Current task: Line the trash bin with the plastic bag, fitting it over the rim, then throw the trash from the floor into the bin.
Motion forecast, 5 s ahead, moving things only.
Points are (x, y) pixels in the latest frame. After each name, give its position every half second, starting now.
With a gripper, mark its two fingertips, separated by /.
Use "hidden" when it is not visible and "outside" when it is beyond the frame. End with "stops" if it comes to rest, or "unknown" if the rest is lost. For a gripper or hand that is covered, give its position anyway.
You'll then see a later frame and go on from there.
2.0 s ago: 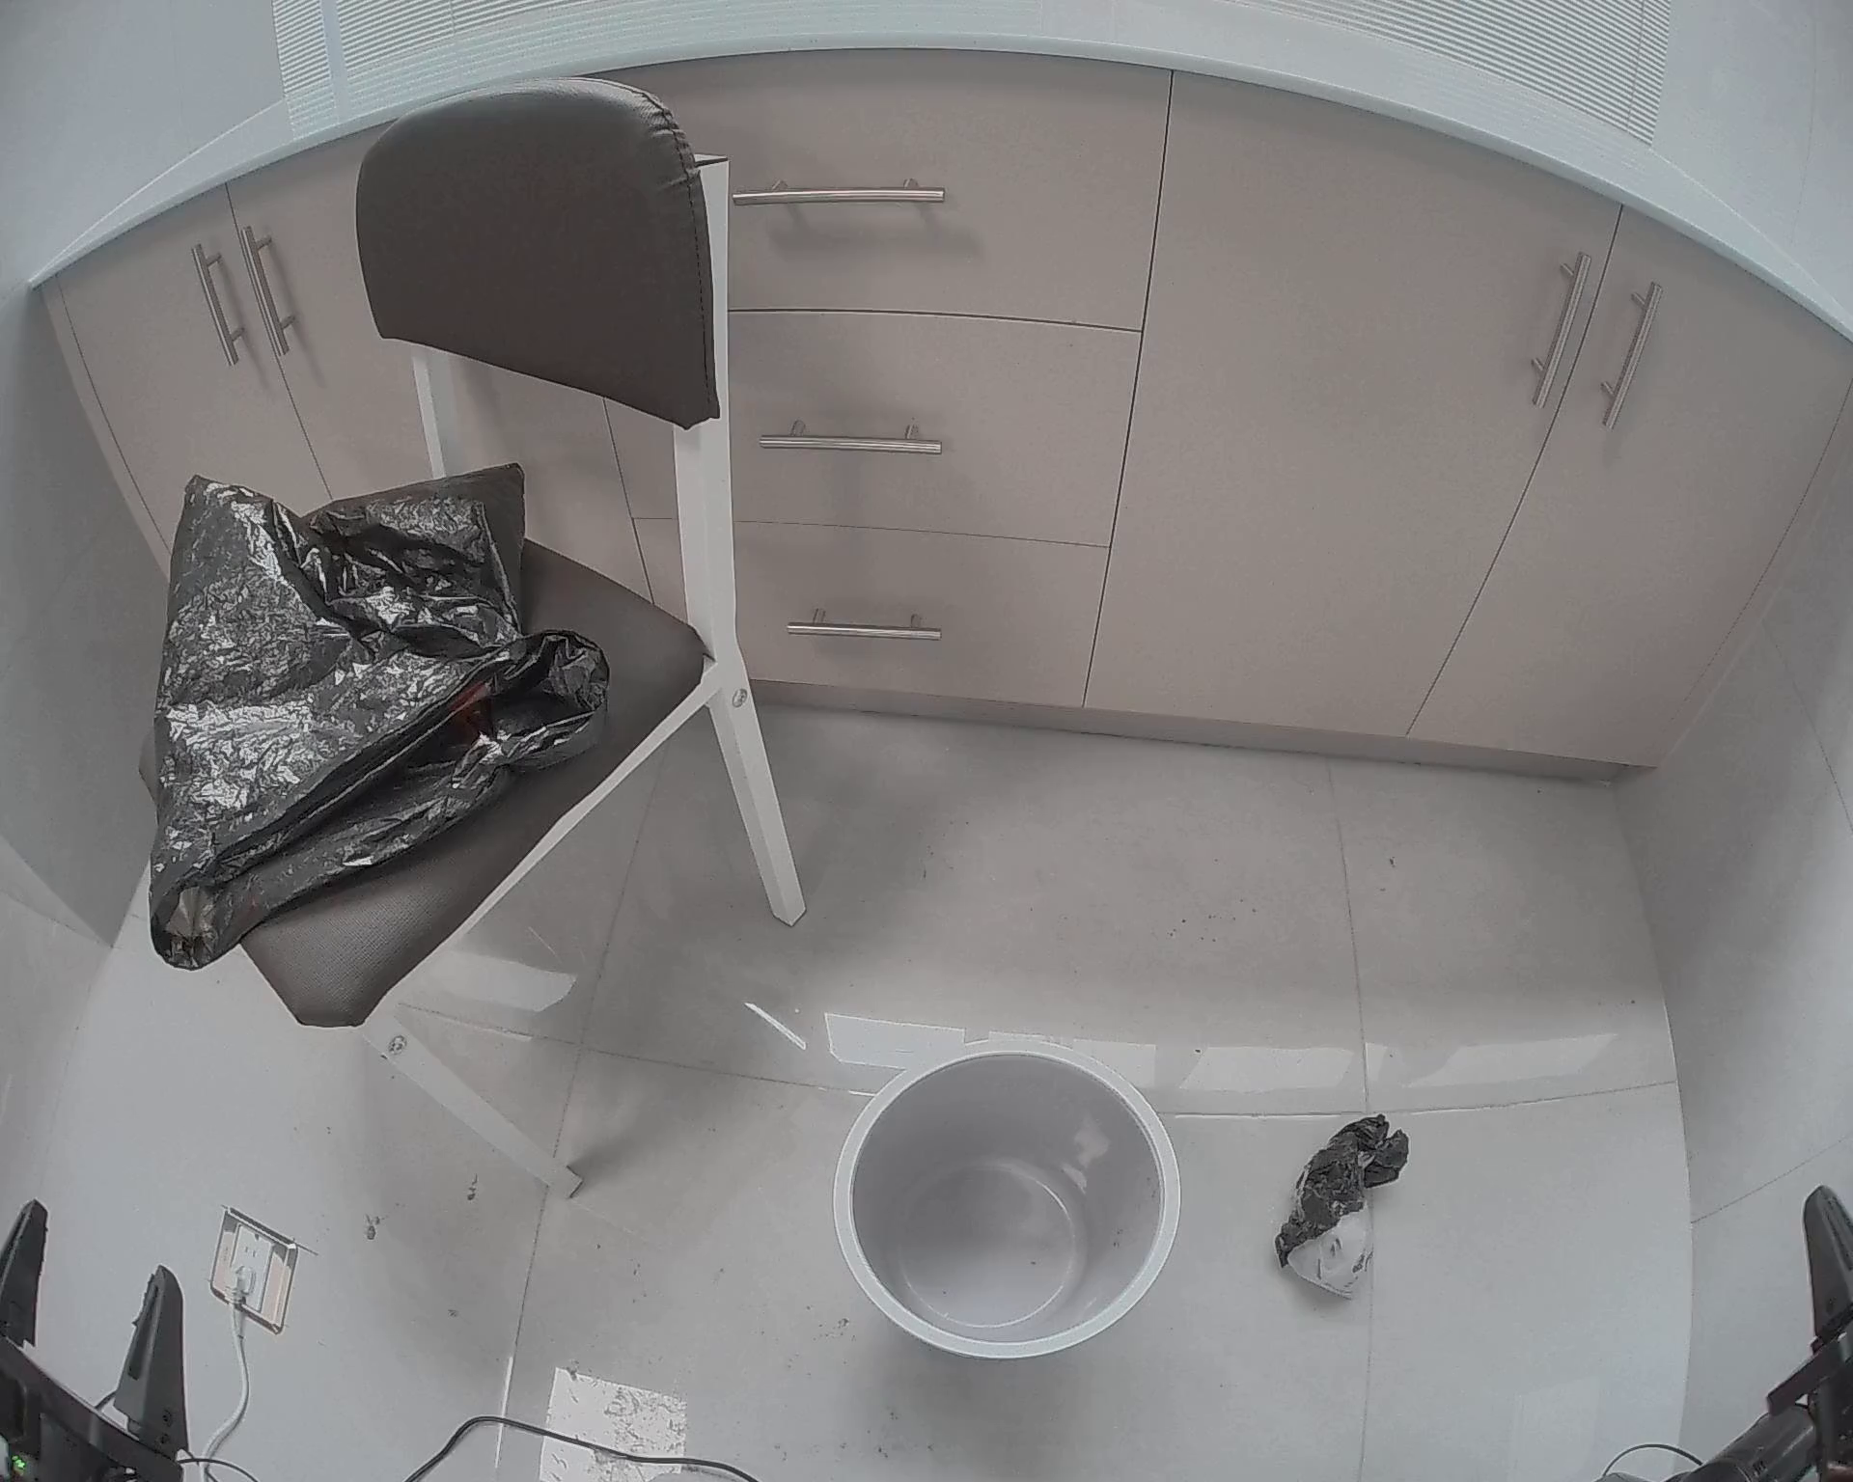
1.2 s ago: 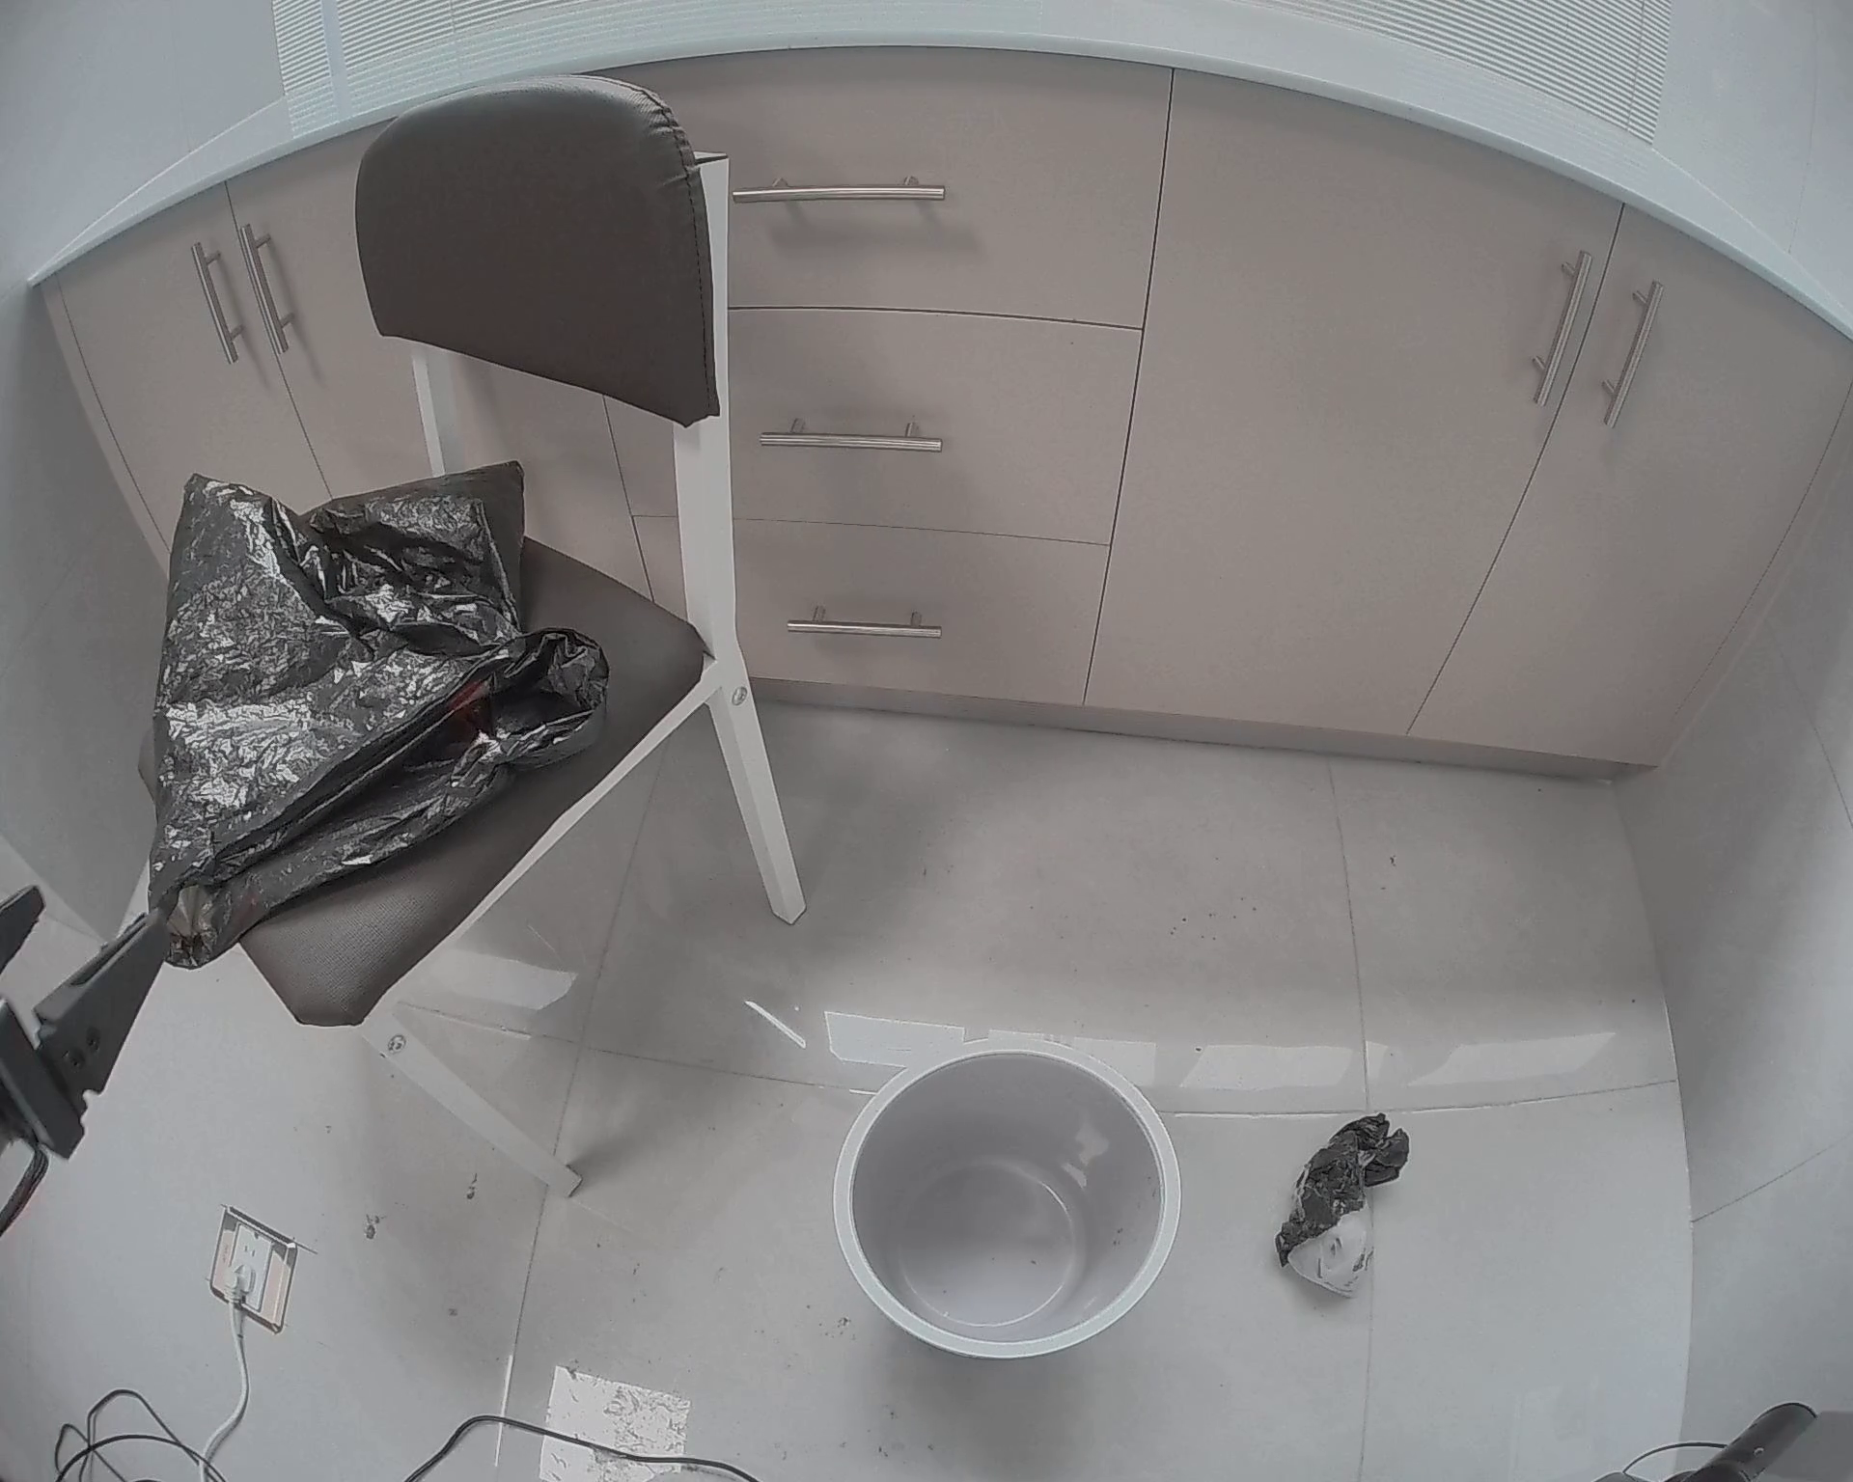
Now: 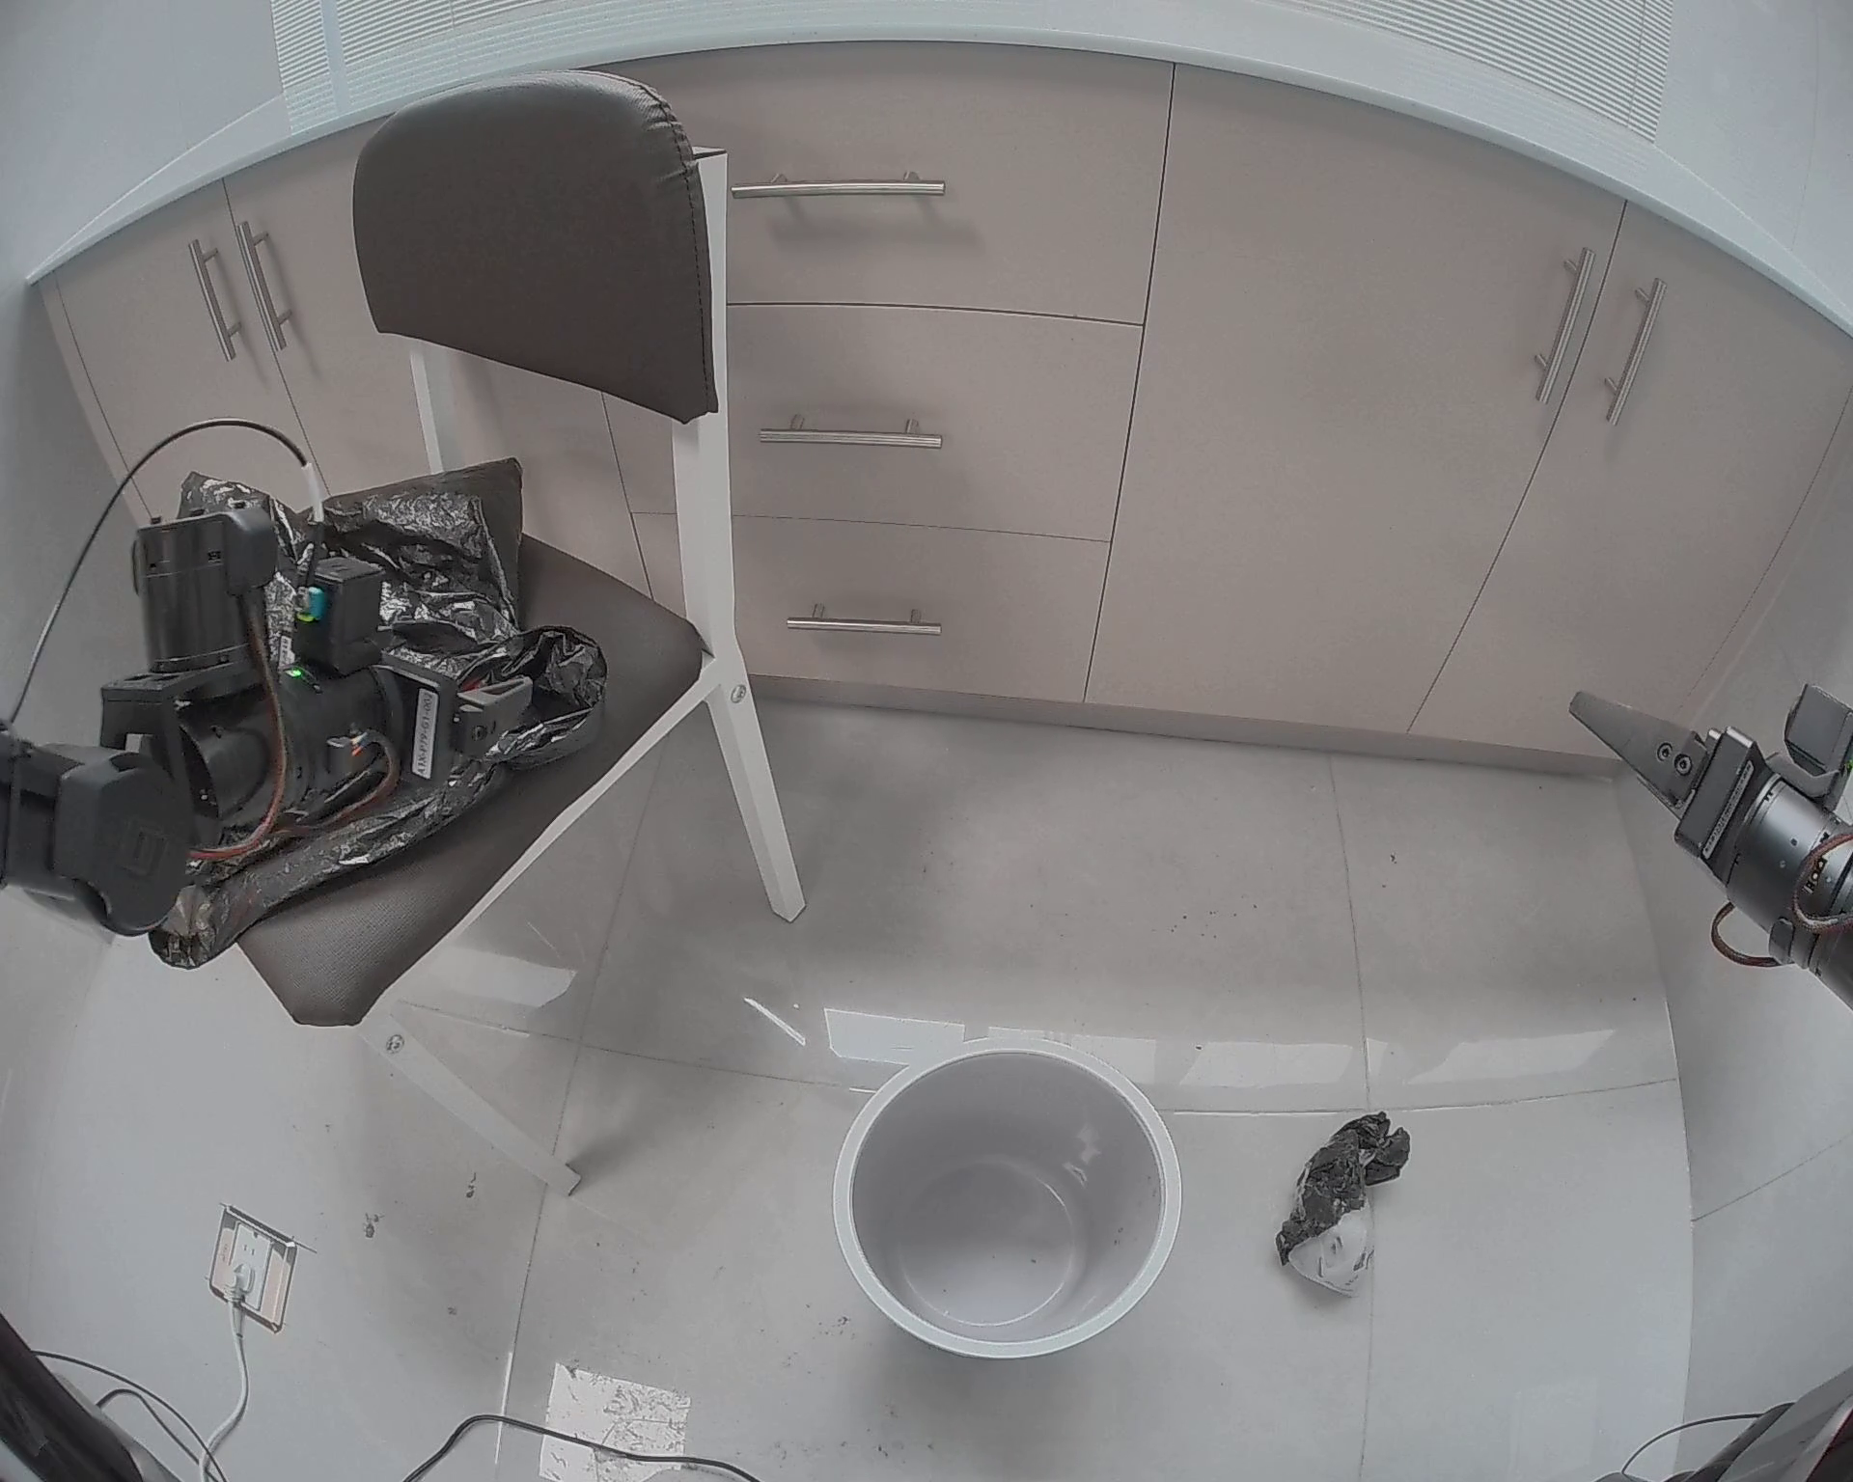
black plastic bag: (344, 683) (344, 683) (344, 683) (344, 683) (344, 683) (357, 688) (418, 713) (521, 758) (673, 826) (762, 881) (819, 871)
robot's left gripper: (389, 639)/(521, 686) (423, 660)/(546, 718) (410, 654)/(529, 707) (415, 656)/(532, 707) (423, 654)/(536, 697) (487, 657)/(492, 658) (508, 577)/(511, 572) (626, 594)/(625, 584) (797, 623)/(798, 613) (898, 659)/(899, 648) (948, 679)/(949, 666)
robot's right gripper: (1582, 697)/(1647, 763) (1578, 699)/(1643, 765) (1578, 700)/(1643, 766) (1579, 700)/(1644, 766) (1578, 700)/(1643, 766) (1578, 701)/(1643, 767) (1571, 715)/(1634, 777) (1481, 866)/(1545, 871) (1302, 1062)/(1379, 1013) (1102, 1180)/(1203, 1116) (969, 1165)/(1087, 1111)

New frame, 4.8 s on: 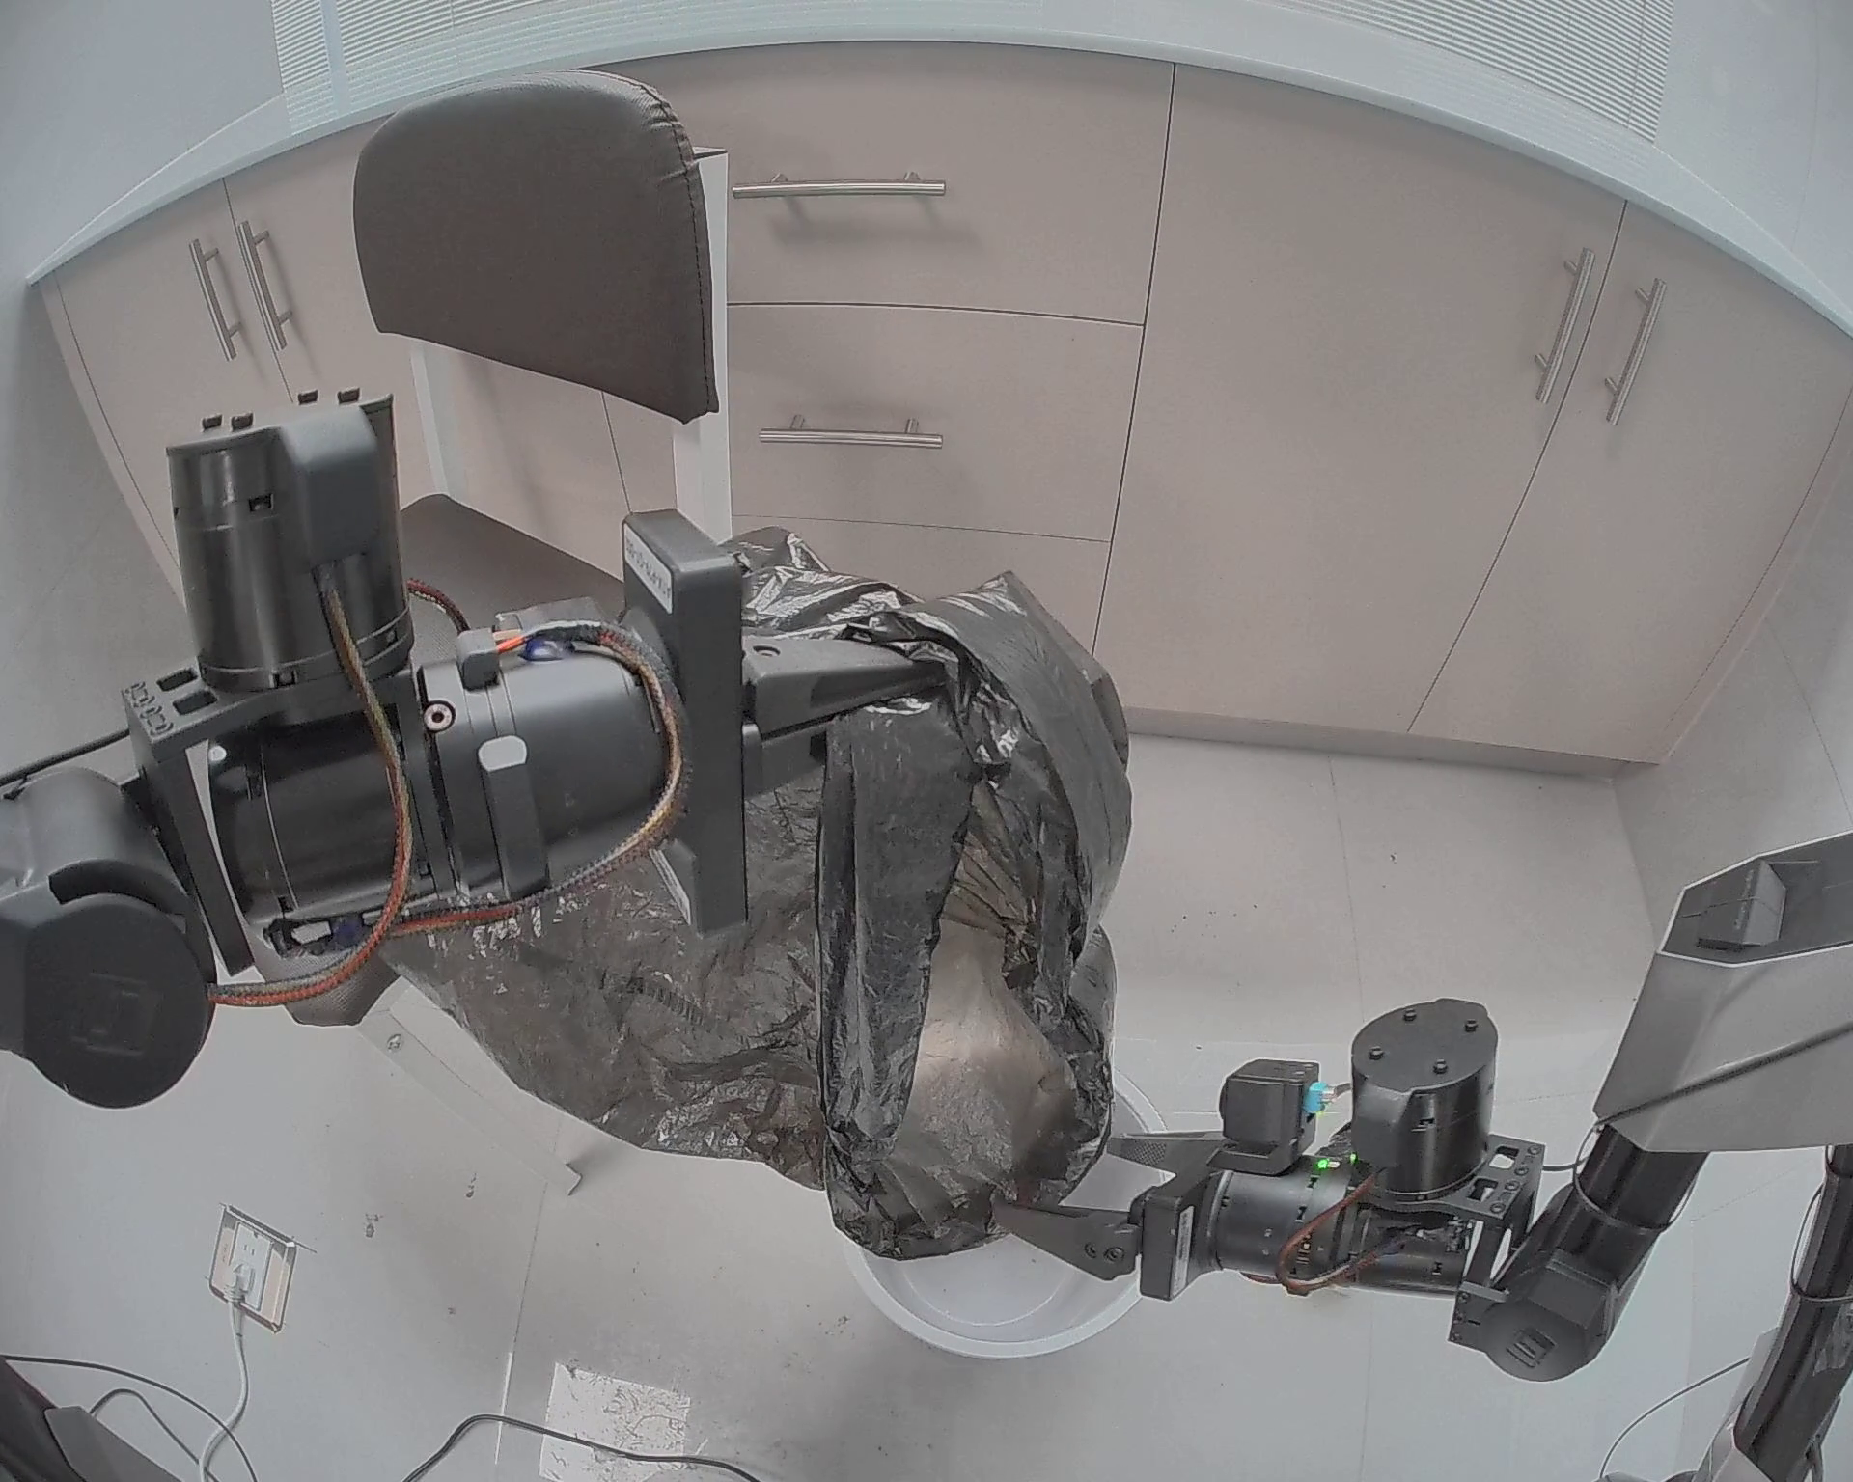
black plastic bag: (805, 883) (840, 854) (857, 845) (864, 848) (961, 857) (1158, 908) (1186, 983) (1167, 1061) (1143, 1129) (1096, 1156) (1060, 1166)
robot's left gripper: (941, 674)/(942, 662) (950, 692)/(951, 680) (952, 707)/(954, 695) (955, 721)/(957, 709) (985, 801)/(987, 791) (1120, 997)/(1124, 988) (1063, 1072)/(1066, 1064) (1024, 1094)/(1026, 1087) (1011, 1094)/(1013, 1088) (953, 1121)/(954, 1116) (927, 1153)/(929, 1151)
robot's right gripper: (1002, 1201)/(1111, 1139) (931, 1122)/(1060, 1075) (948, 1077)/(1085, 1035) (1041, 1033)/(1047, 1031) (1135, 1017)/(1139, 1016) (1347, 998)/(1343, 999) (1361, 1129)/(1356, 1130) (1296, 1170)/(1292, 1170) (1245, 1209)/(1242, 1209) (1193, 1239)/(1193, 1239) (1169, 1234)/(1171, 1233)

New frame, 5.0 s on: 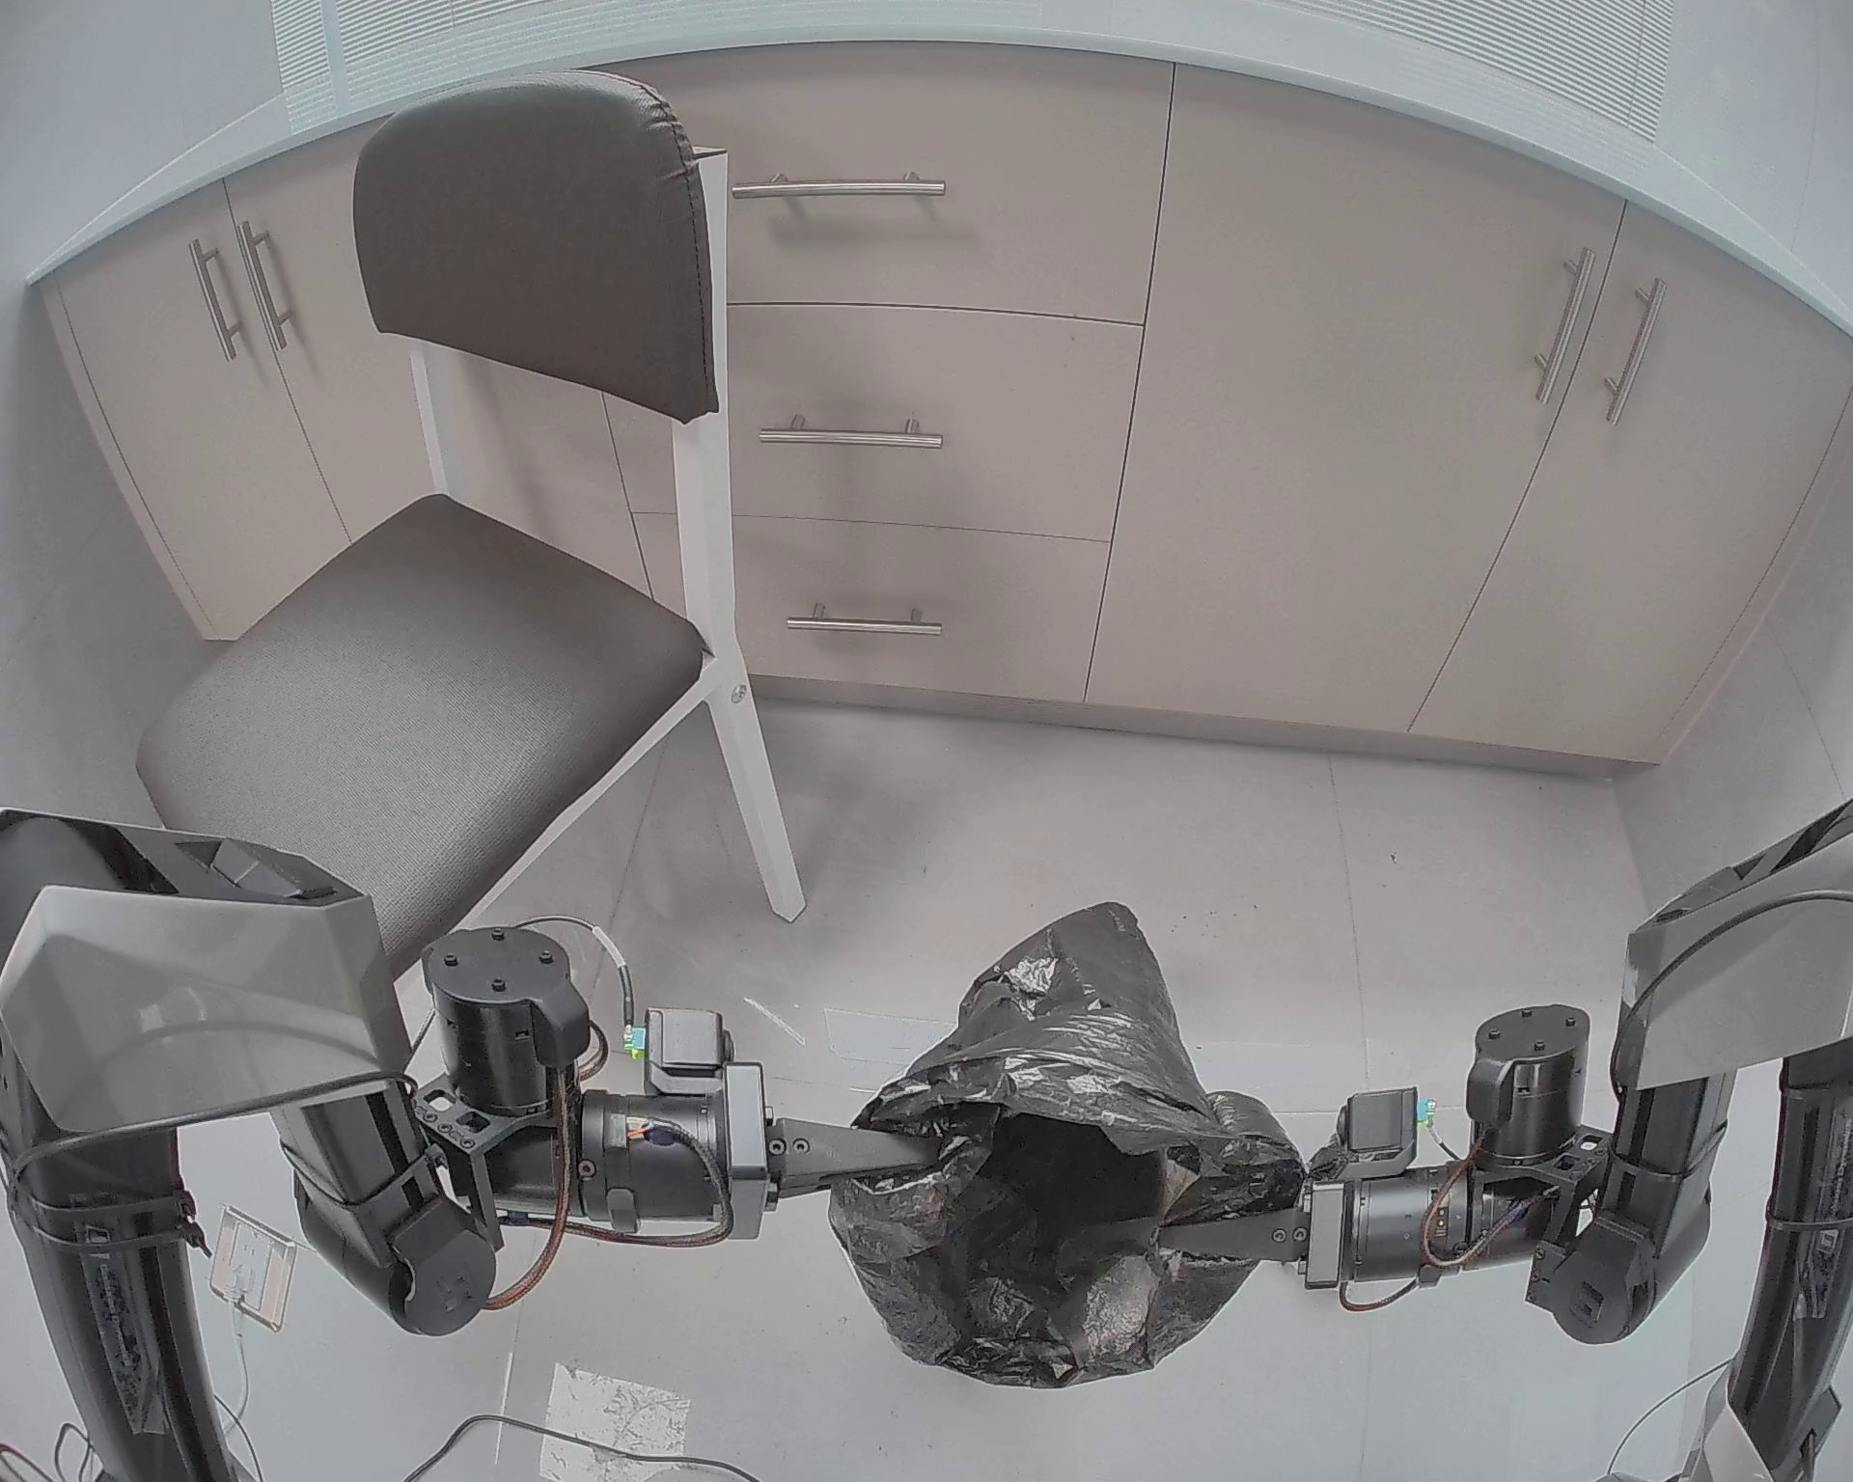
black plastic bag: (1060, 1166) (1035, 1180) (1030, 1188) (1026, 1196) (1022, 1204) (1014, 1200) (1006, 1193) stops
robot's left gripper: (927, 1153)/(929, 1151) (896, 1177)/(899, 1176) (931, 1215)/(934, 1214) (911, 1277)/(916, 1275) (915, 1177)/(920, 1176) (869, 1160)/(874, 1159) (858, 1132)/(863, 1131) stops
robot's right gripper: (1169, 1234)/(1171, 1233) (1149, 1223)/(1152, 1223) (1152, 1235)/(1156, 1234) (1151, 1241)/(1155, 1240) (1201, 1261)/(1206, 1259) (1201, 1266)/(1206, 1264) (1197, 1249)/(1202, 1248) (1147, 1269)/(1252, 1229) (1161, 1128)/(1277, 1091) (1080, 936)/(1208, 915) (961, 869)/(1093, 859)

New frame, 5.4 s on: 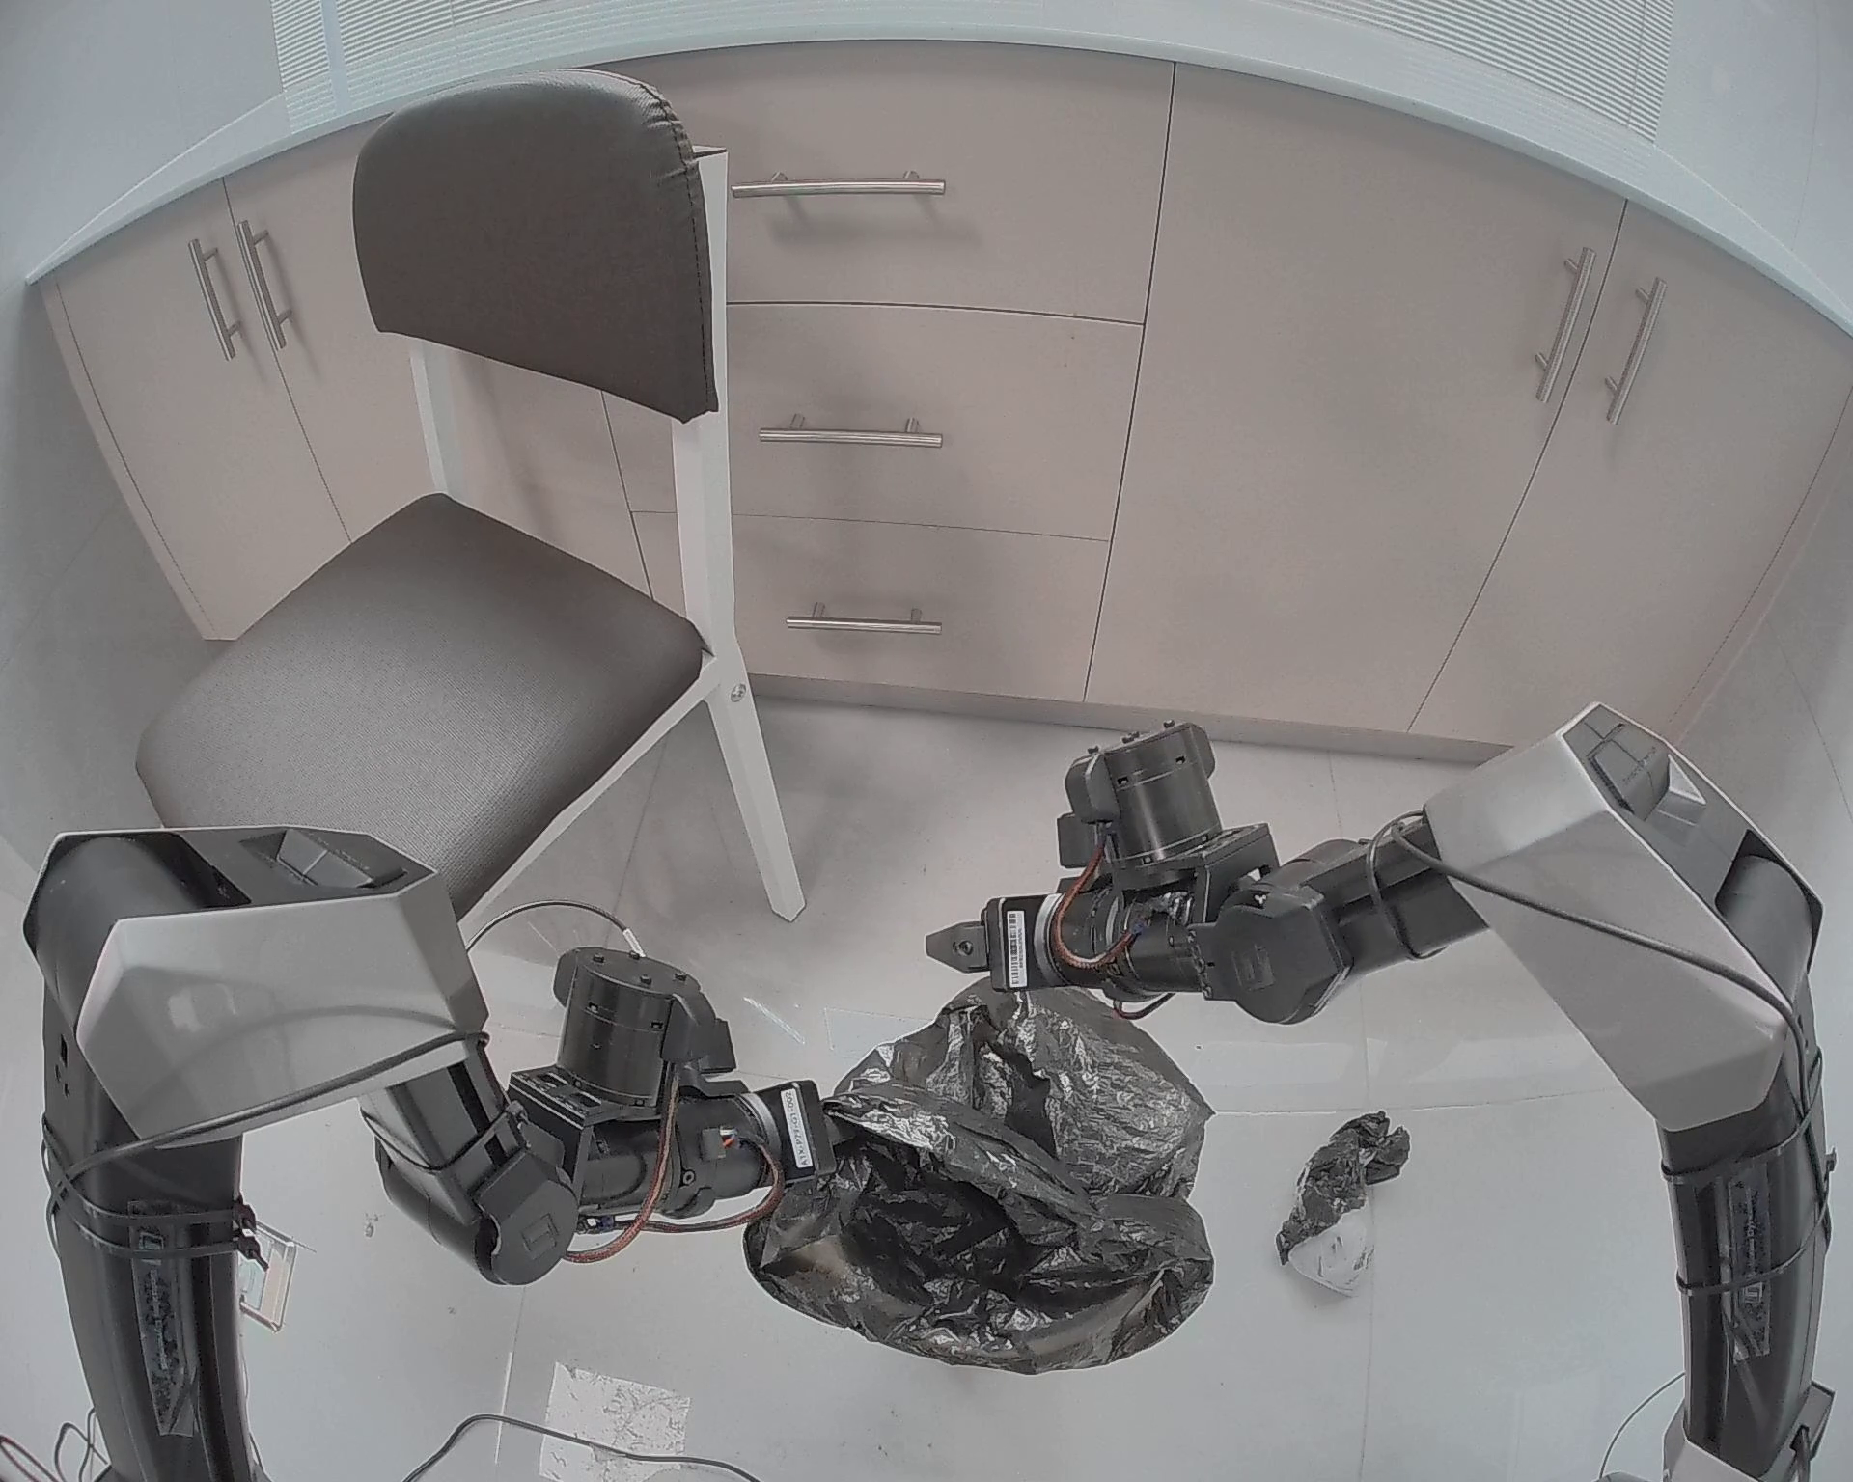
robot's right gripper: (935, 940)/(1063, 928) (939, 985)/(1063, 973) (887, 1060)/(1015, 1055) (891, 1066)/(1013, 1066) (912, 1080)/(1031, 1084) (909, 1081)/(1029, 1088) (947, 1078)/(1080, 1093) (1061, 1041)/(1183, 1063) (1052, 1063)/(1173, 1083) (956, 1085)/(1081, 1098) (931, 1122)/(1057, 1130)

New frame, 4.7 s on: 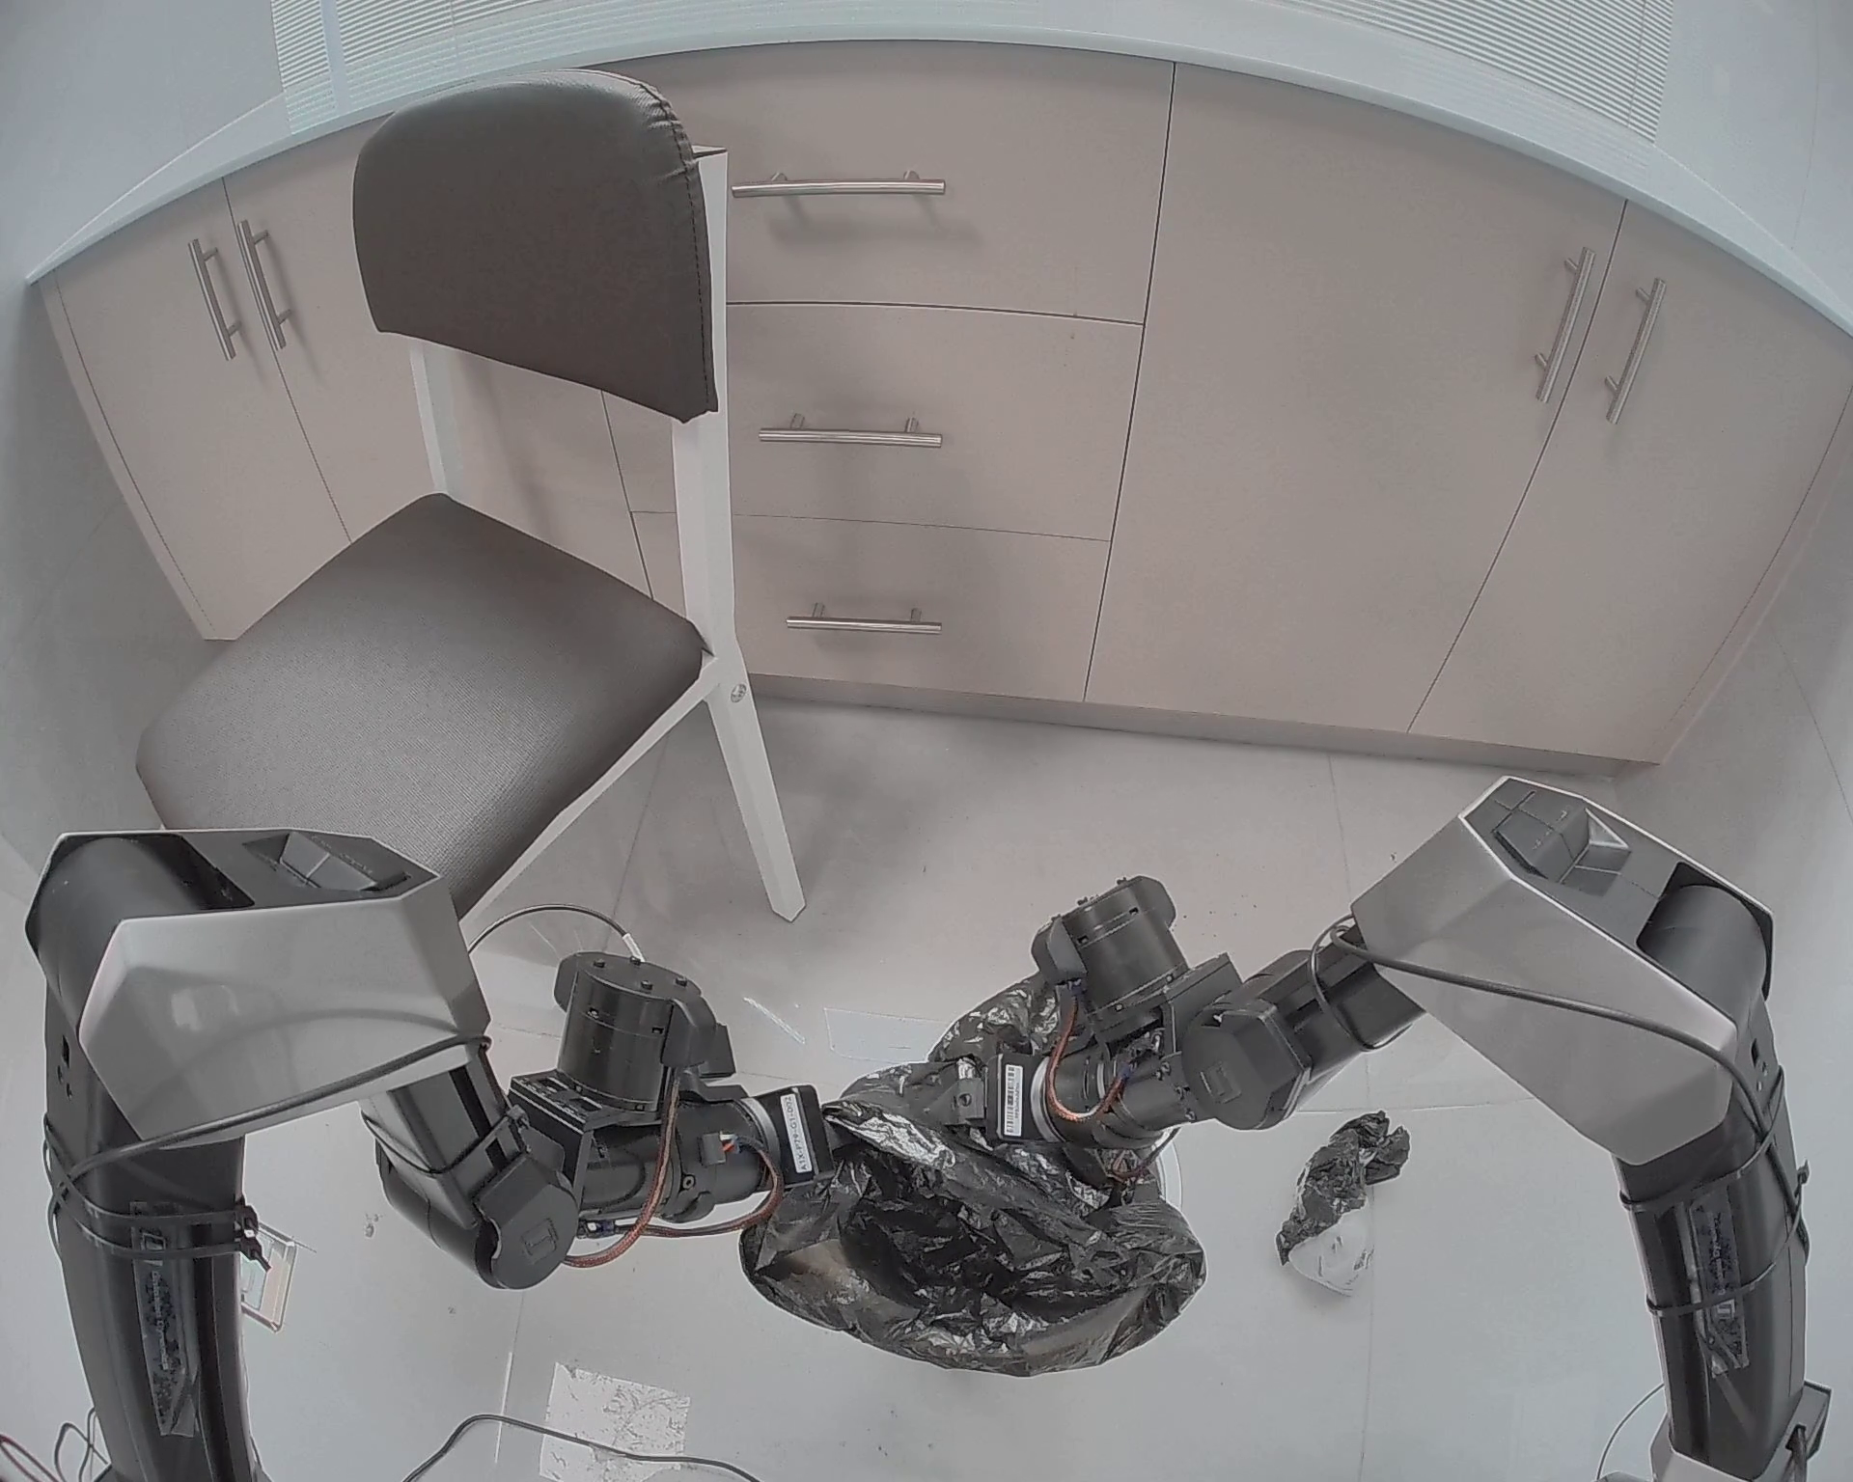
robot's right gripper: (937, 1112)/(1063, 1122) (933, 1122)/(1059, 1132) (954, 1042)/(1087, 1066) (1020, 906)/(1133, 937) (1011, 903)/(1116, 933) (964, 955)/(1071, 980) (947, 987)/(1059, 1011) (888, 1024)/(1007, 1059) (864, 1064)/(986, 1105) (893, 1080)/(1020, 1101) (897, 1096)/(1024, 1116)

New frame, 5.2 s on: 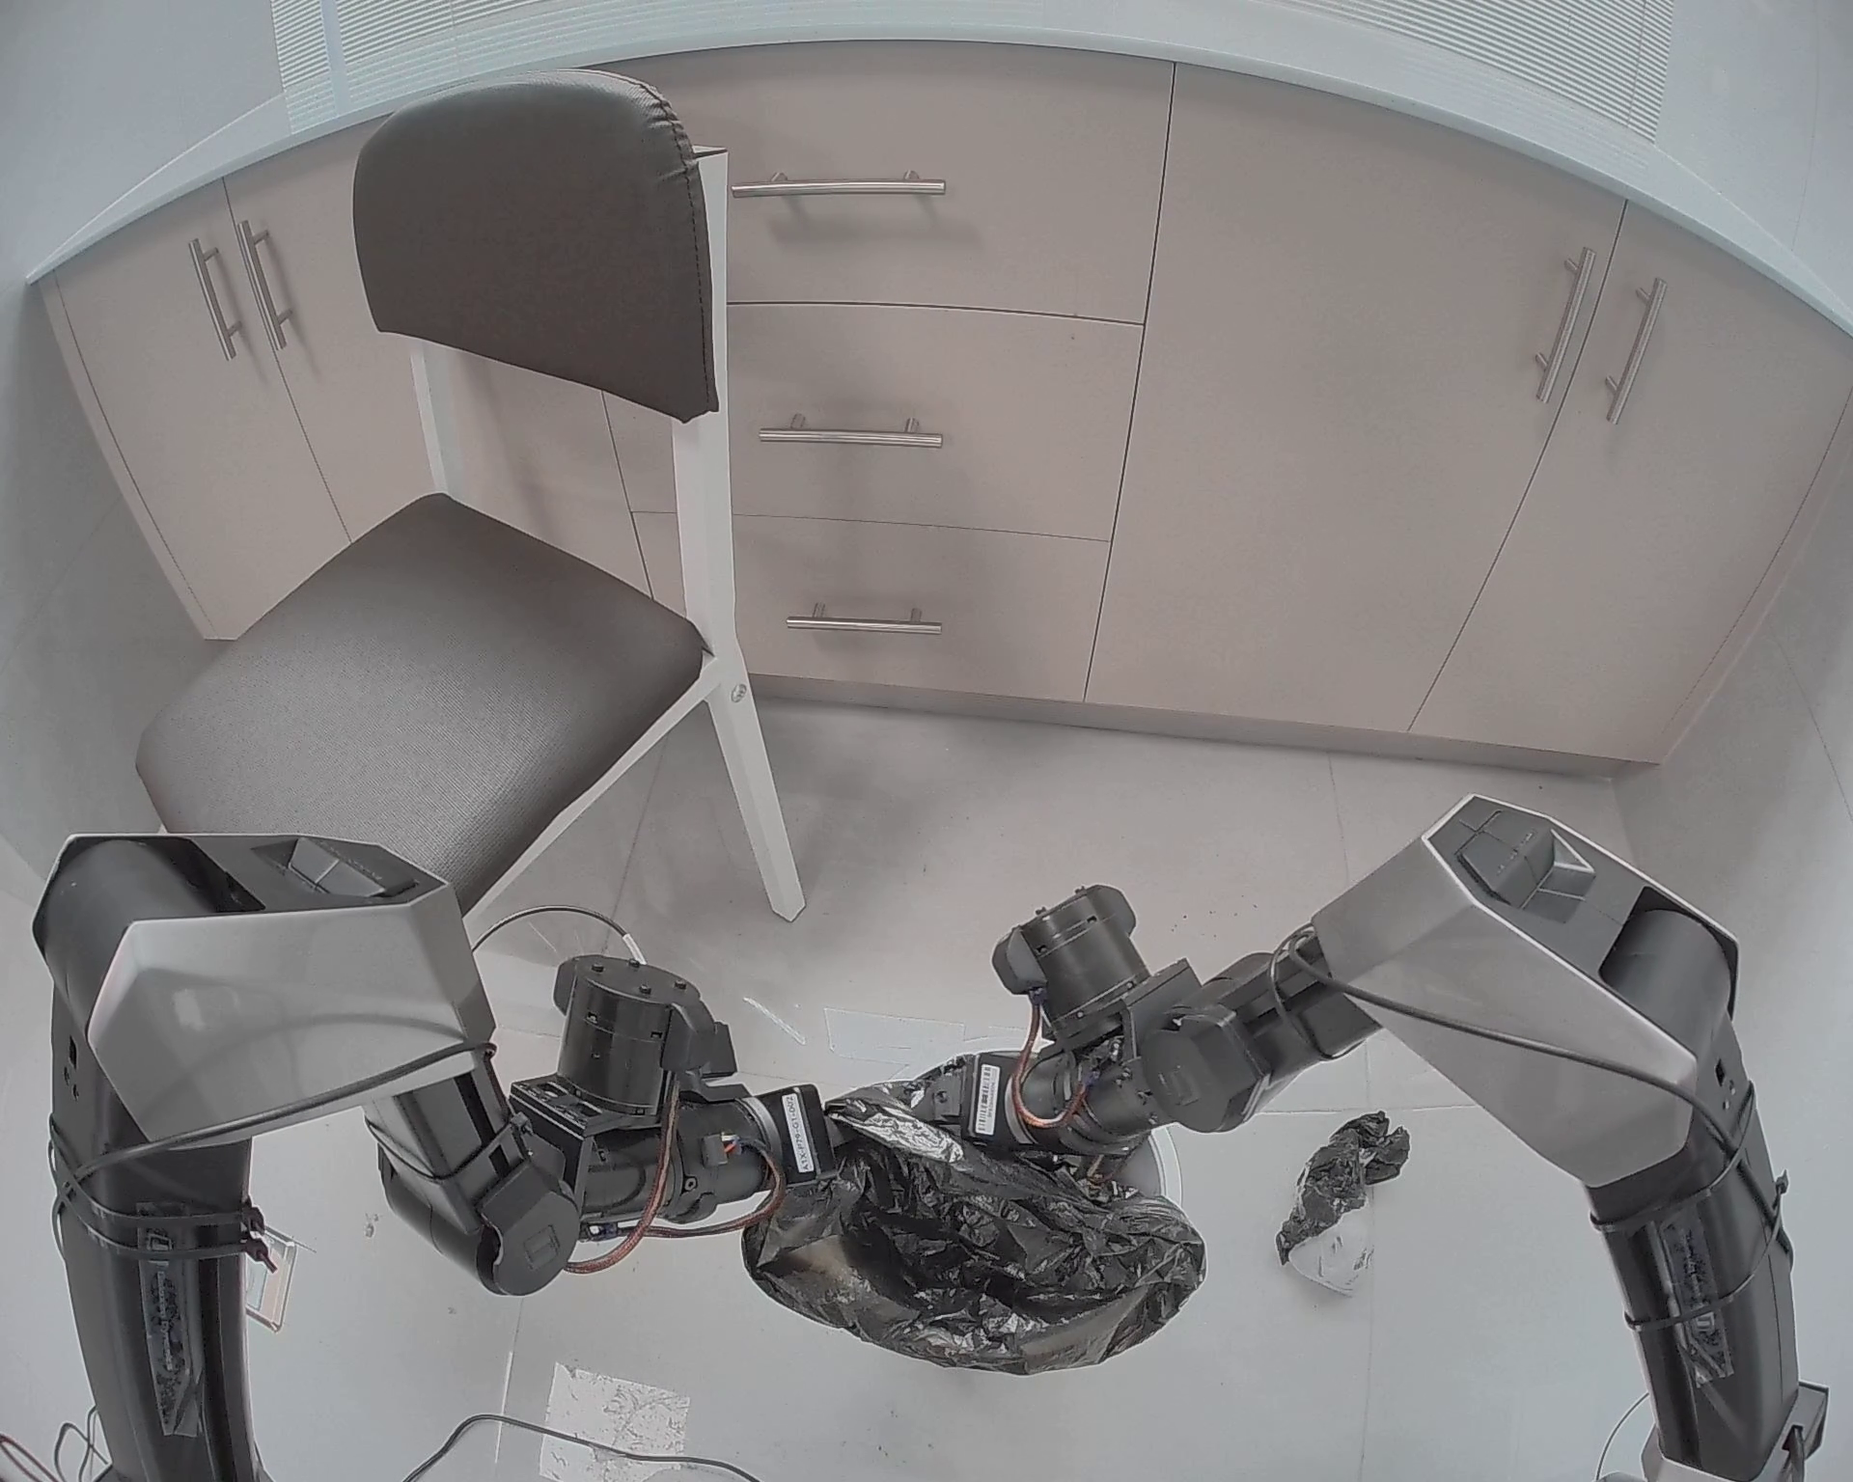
black plastic bag: (976, 1216) (976, 1213) (976, 1204) (977, 1195) (986, 1188) stops
robot's left gripper: (847, 1128)/(852, 1127) (846, 1129)/(851, 1128) (858, 1084)/(863, 1082) (867, 1068)/(872, 1066) (876, 1046)/(880, 1044) (893, 1052)/(898, 1052) (898, 1065)/(903, 1065) (900, 1065)/(904, 1065) (818, 1058)/(941, 1050) (783, 1050)/(909, 1038) (749, 1086)/(876, 1076)
robot's right gripper: (923, 1111)/(1051, 1131) (968, 1058)/(1100, 1086) (1040, 1119)/(1164, 1084) (1056, 1157)/(1176, 1108) (1060, 1117)/(1180, 1081) (1103, 1076)/(1222, 1048) (1101, 1028)/(1212, 1008) (1108, 1041)/(1217, 1025) stops

